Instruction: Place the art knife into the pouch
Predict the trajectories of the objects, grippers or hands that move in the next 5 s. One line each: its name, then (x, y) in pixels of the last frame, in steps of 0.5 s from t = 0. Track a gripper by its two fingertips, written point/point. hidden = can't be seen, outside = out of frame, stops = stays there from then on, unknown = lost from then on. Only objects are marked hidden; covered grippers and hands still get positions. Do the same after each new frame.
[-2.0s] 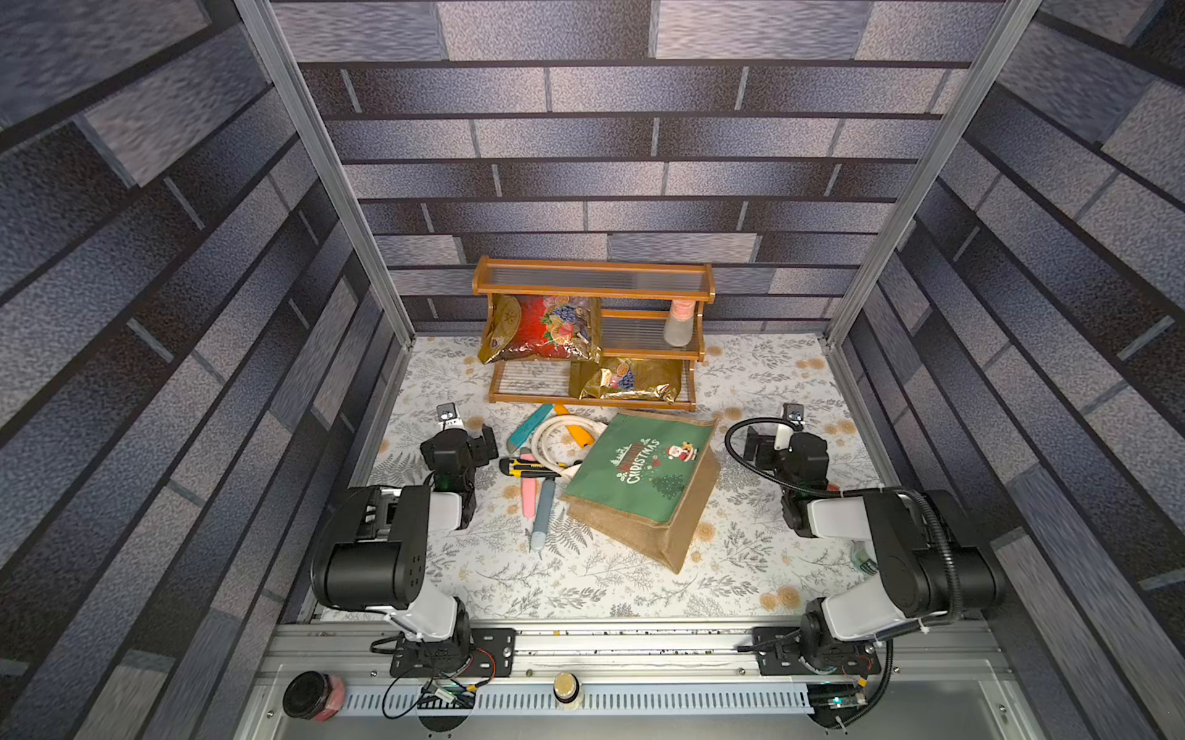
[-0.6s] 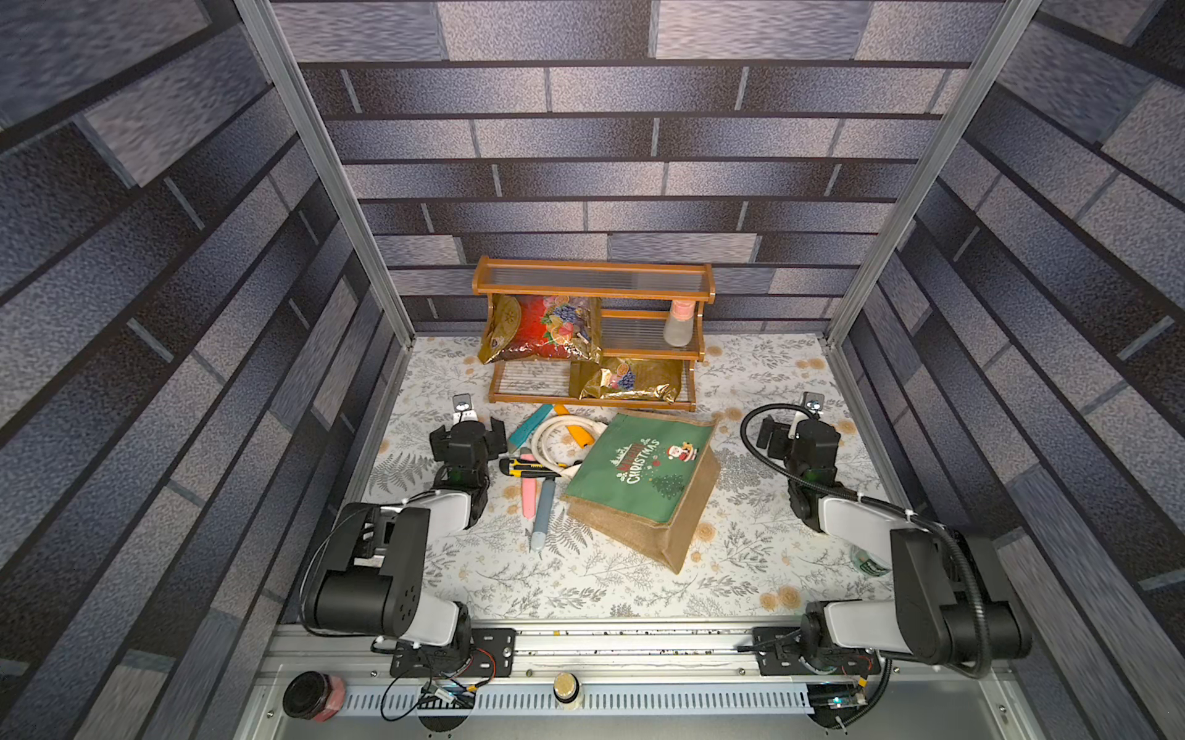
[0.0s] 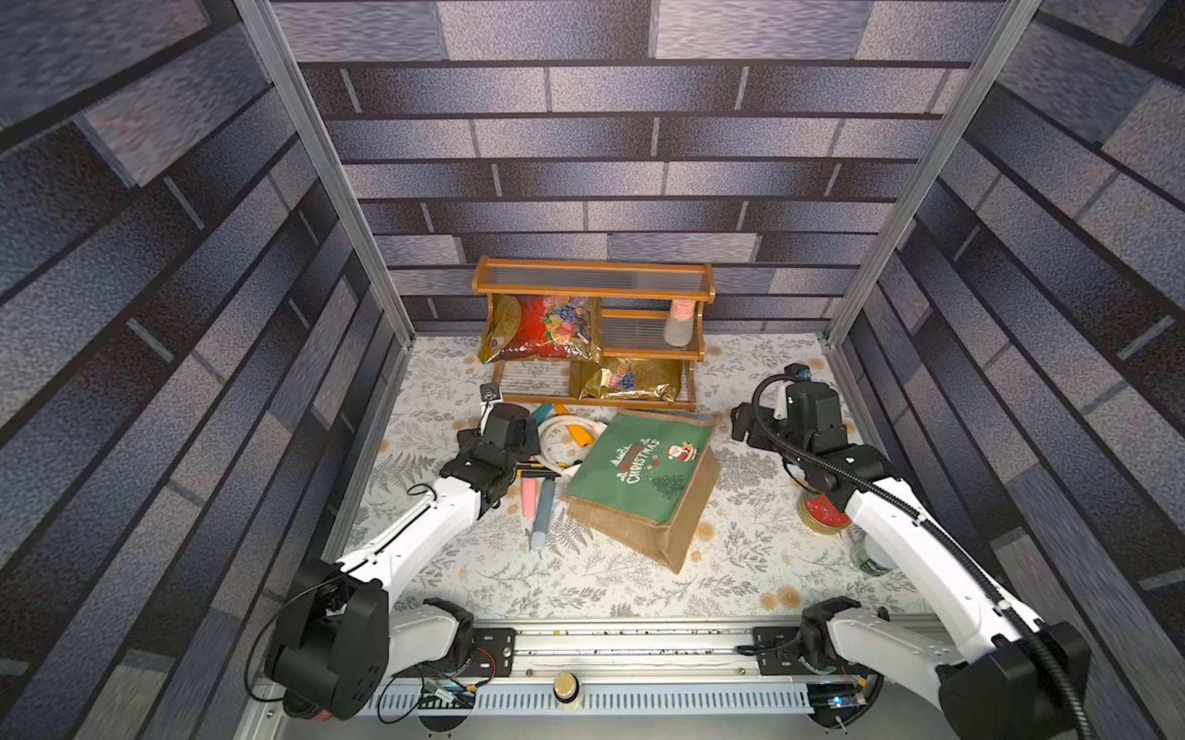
green Christmas jute tote bag: (641, 485) (641, 485) (641, 485) (641, 485) (645, 485) (647, 487) (654, 488) (662, 481) (679, 482) (688, 485) (690, 486)
left gripper: (485, 431)/(535, 435) (541, 429)/(552, 451) (550, 427)/(556, 448) (532, 423)/(539, 444) (542, 435)/(547, 450) (550, 433)/(553, 443) (558, 418)/(560, 427) (579, 384)/(581, 393) (612, 367)/(614, 376) (625, 366)/(627, 376) (624, 366)/(626, 377)
right gripper: (735, 411)/(737, 437) (728, 438)/(735, 464) (733, 453)/(743, 479) (734, 455)/(743, 481) (739, 455)/(747, 481) (740, 456)/(747, 482) (736, 451)/(745, 477) (704, 442)/(720, 470) (660, 431)/(683, 461) (636, 419)/(660, 448) (624, 407)/(647, 432)

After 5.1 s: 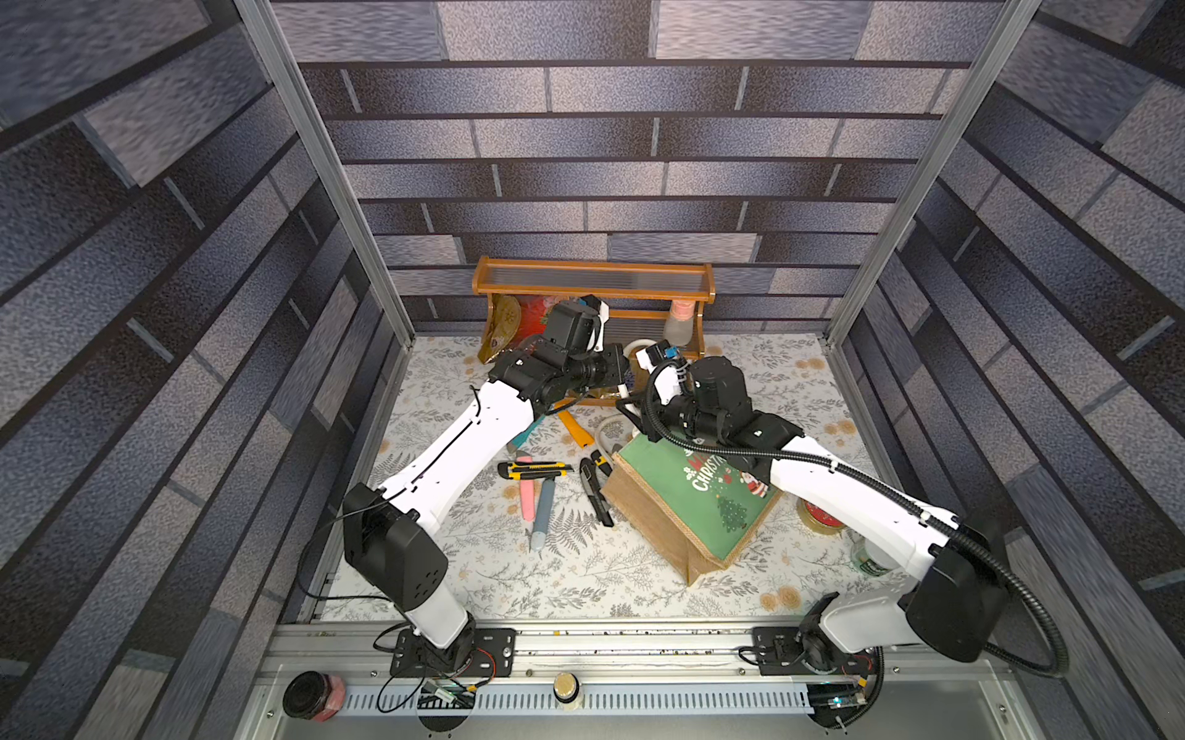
green Christmas jute tote bag: (691, 487) (701, 489) (711, 492) (713, 495) (713, 496) (718, 497) (721, 492) (711, 475) (698, 458) stops
left gripper: (624, 366)/(626, 377) (617, 373)/(621, 387) (611, 380)/(616, 398) (634, 399)/(641, 418) (643, 417)/(650, 439) (657, 437)/(658, 457) (665, 449)/(662, 463) (658, 435)/(658, 443) (655, 413)/(655, 421) (655, 406)/(655, 413) (645, 398)/(645, 413)
right gripper: (622, 405)/(644, 429) (645, 403)/(660, 419) (668, 400)/(676, 409) (675, 404)/(682, 411) (676, 405)/(683, 413) (677, 406)/(684, 414) (681, 406)/(689, 413) (698, 401)/(705, 409) (726, 397)/(730, 412) (755, 394)/(754, 423) (754, 403)/(752, 431)

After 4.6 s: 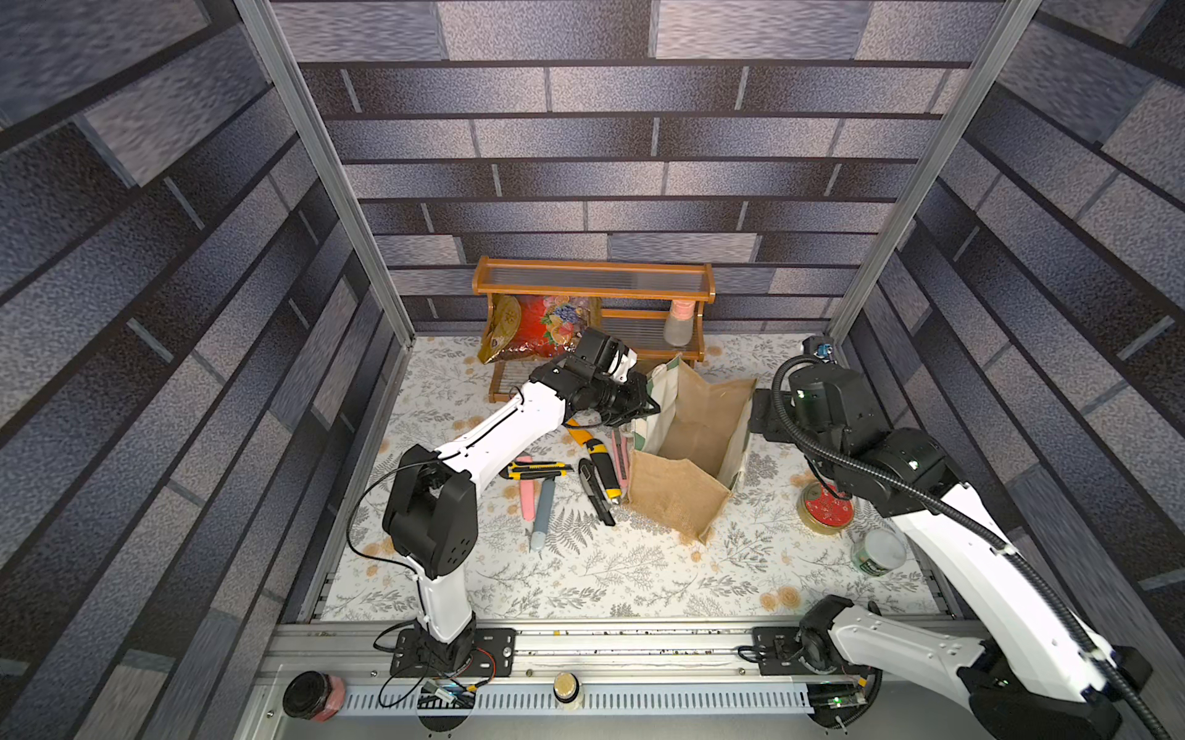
left gripper: (655, 405)/(655, 413) (643, 396)/(642, 413) (630, 387)/(628, 413) (542, 448)/(564, 453) (520, 474)/(550, 473) (530, 466)/(557, 468) (531, 468)/(556, 472) (531, 473)/(554, 475) (527, 475)/(552, 478) (524, 478)/(551, 484) (531, 481)/(554, 489)
right gripper: (755, 396)/(752, 425) (754, 404)/(752, 432) (752, 413)/(752, 439) (743, 408)/(746, 438) (736, 414)/(746, 444) (737, 422)/(748, 453) stops

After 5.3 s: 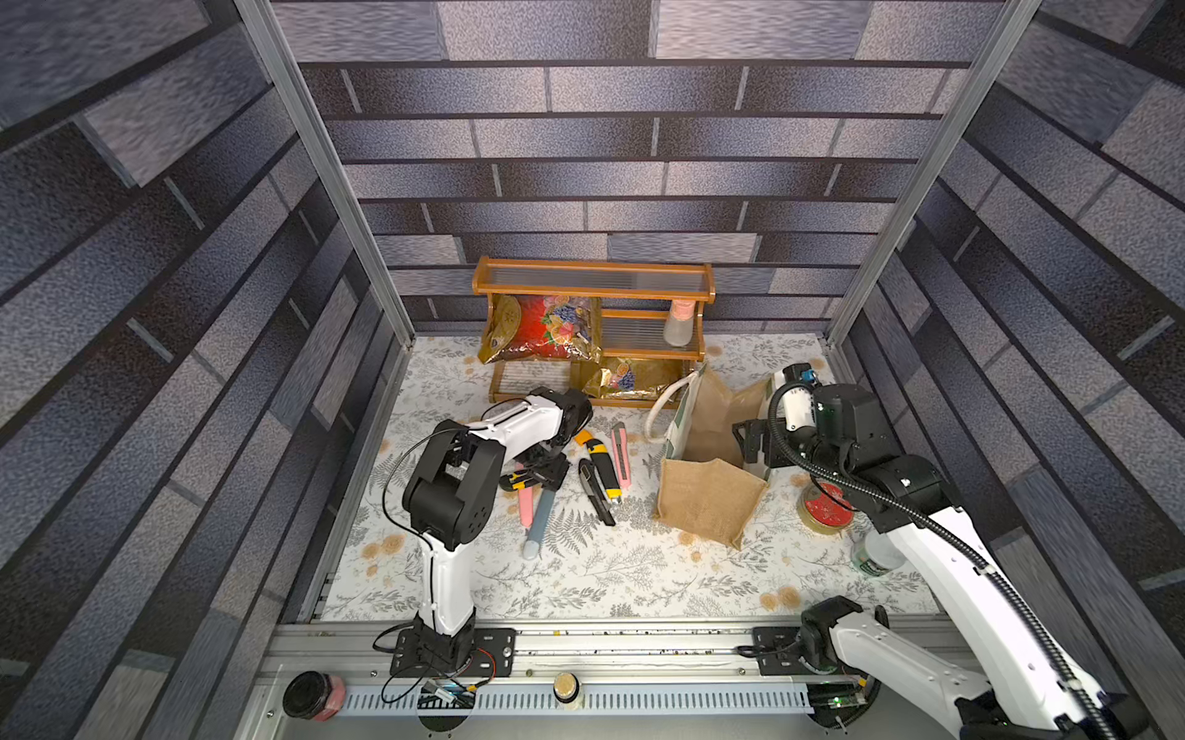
black and yellow utility knife: (531, 475) (531, 475) (531, 471) (557, 460) (620, 441) (684, 422) (704, 433) (711, 446) (713, 457) stops
left gripper: (533, 477)/(556, 487) (532, 472)/(551, 480) (529, 466)/(547, 472) (553, 455)/(570, 461) (617, 436)/(633, 443) (681, 416)/(696, 425) (702, 425)/(719, 435) (704, 435)/(724, 444) (698, 431)/(724, 442) (597, 439)/(625, 447) (527, 495)/(559, 498)
right gripper: (733, 425)/(746, 459) (736, 427)/(746, 461) (737, 427)/(746, 461) (738, 431)/(748, 465) (741, 440)/(753, 477) (744, 450)/(758, 488) (747, 454)/(762, 493) (748, 457)/(763, 496) (748, 459)/(761, 498) (746, 457)/(758, 495) (744, 452)/(756, 489)

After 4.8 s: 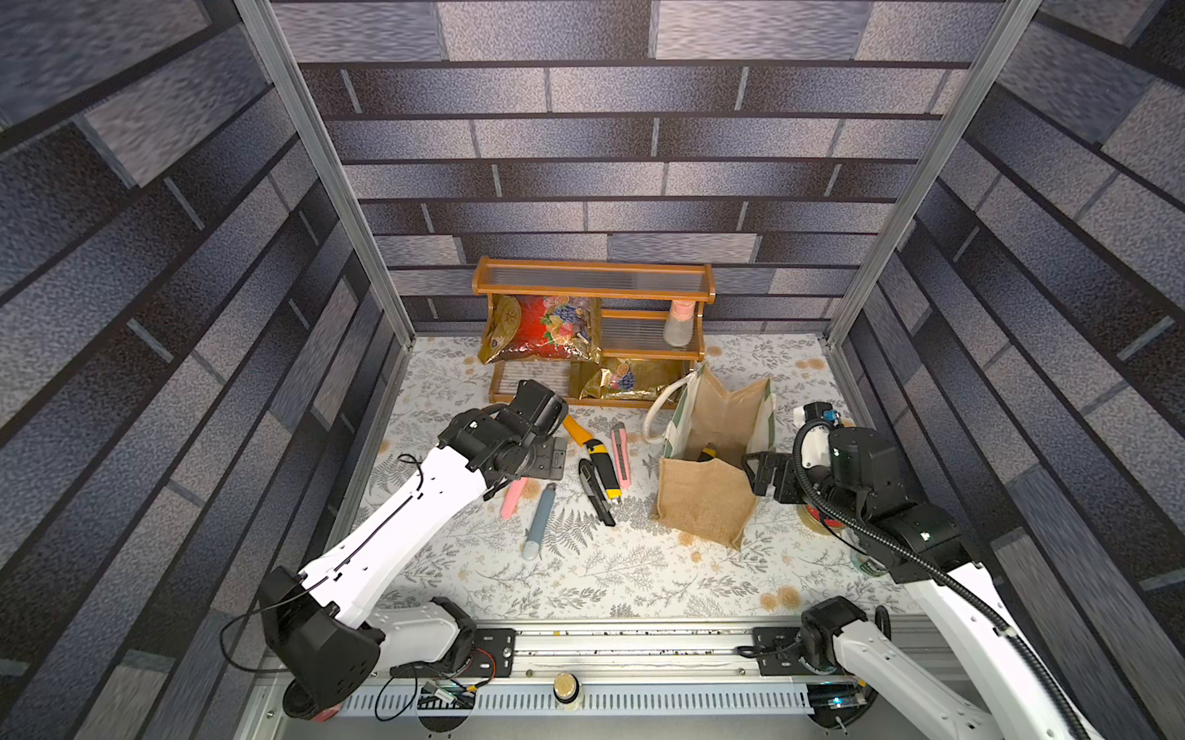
grey-blue art knife: (539, 520) (539, 520) (539, 520) (537, 520) (535, 522) (544, 517) (554, 506) (582, 481) (634, 449) (687, 416) hidden
left gripper: (528, 474)/(559, 477) (526, 527)/(559, 529) (520, 529)/(557, 529) (520, 529)/(546, 529) (526, 524)/(544, 524) (535, 515)/(554, 515) (546, 504)/(564, 503) (575, 481)/(591, 481) (628, 450)/(644, 454) (681, 419)/(696, 427) (706, 416)/(723, 426)

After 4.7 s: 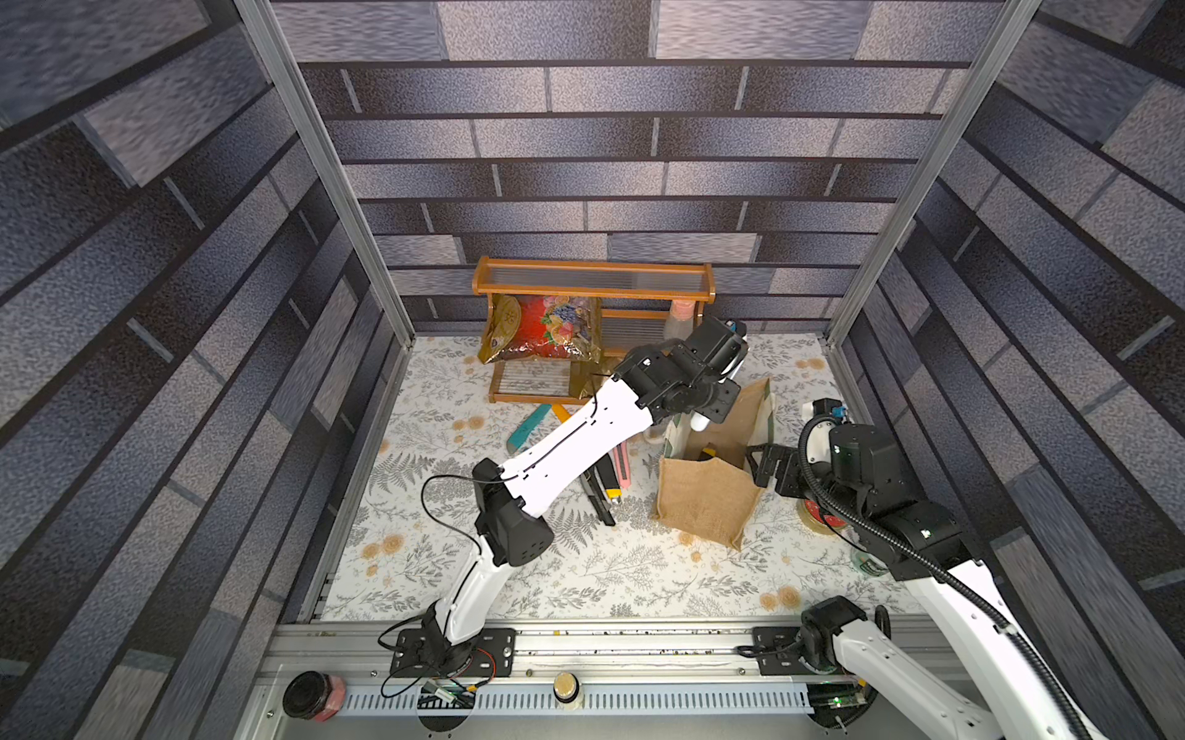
left gripper: (702, 407)/(717, 416) (708, 422)/(728, 432) (715, 437)/(739, 448) (689, 407)/(715, 420) (544, 437)/(574, 437) (498, 471)/(533, 463) (499, 469)/(532, 459) (507, 464)/(536, 456) (516, 460)/(541, 454) (523, 460)/(545, 456) (529, 462)/(548, 459)

